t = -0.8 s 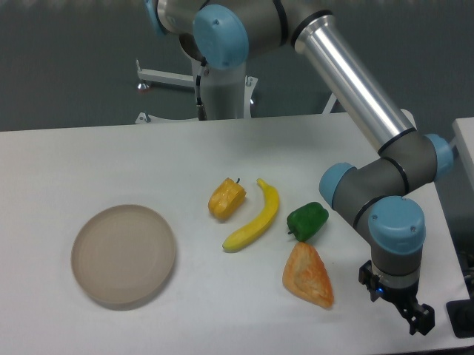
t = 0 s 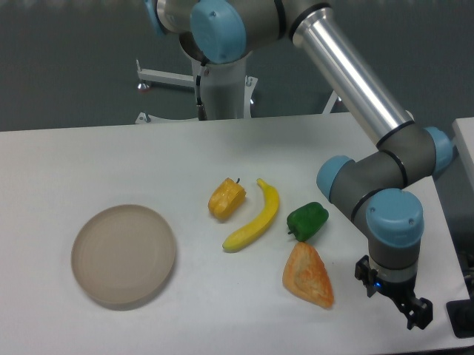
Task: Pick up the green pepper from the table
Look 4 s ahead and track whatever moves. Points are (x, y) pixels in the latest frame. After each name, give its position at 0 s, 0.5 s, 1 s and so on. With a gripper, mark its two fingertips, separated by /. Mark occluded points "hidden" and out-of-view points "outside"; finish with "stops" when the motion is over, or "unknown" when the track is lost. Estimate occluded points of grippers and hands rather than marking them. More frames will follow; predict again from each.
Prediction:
gripper: (412, 324)/(375, 295) (397, 280)/(360, 253) (370, 227)/(339, 198) (350, 214)/(322, 185) (343, 221)/(312, 196) (330, 224)/(301, 198) (328, 227)/(299, 202) (323, 227)/(295, 201) (317, 224)/(304, 212)

